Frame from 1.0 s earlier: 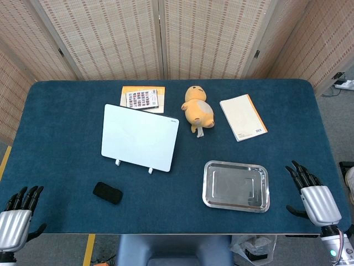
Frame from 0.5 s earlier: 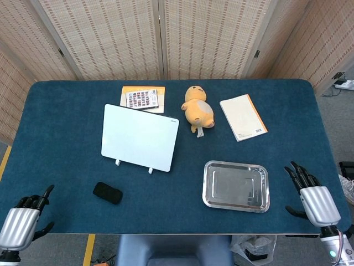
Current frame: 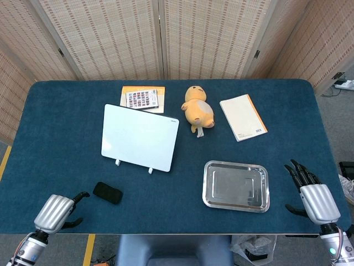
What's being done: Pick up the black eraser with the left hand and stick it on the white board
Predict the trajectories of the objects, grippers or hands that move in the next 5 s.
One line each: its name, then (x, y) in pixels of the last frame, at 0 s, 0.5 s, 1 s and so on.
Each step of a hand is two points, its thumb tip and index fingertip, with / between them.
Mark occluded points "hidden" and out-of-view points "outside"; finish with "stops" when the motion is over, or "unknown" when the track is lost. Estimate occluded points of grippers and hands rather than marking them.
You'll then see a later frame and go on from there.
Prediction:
black eraser: (108, 193) (108, 193) (108, 193) (108, 193) (106, 191) (105, 179) (120, 155) (133, 143) (141, 138) (144, 138) (145, 138)
left hand: (82, 219)/(89, 195) (104, 208)/(113, 185) (111, 206)/(119, 187) (108, 203)/(118, 185) (105, 200)/(115, 182) (105, 188)/(114, 170) (121, 165)/(126, 148) (135, 154)/(139, 135) (142, 149)/(147, 131) (146, 149)/(151, 130) (149, 149)/(155, 127)
right hand: (285, 205)/(284, 165) (288, 205)/(289, 165) (290, 205)/(291, 164) (289, 204)/(290, 163) (289, 204)/(290, 164) (289, 205)/(291, 165) (294, 206)/(299, 164) (299, 205)/(306, 163) (304, 203)/(312, 161) (306, 202)/(316, 160) (307, 204)/(317, 162)

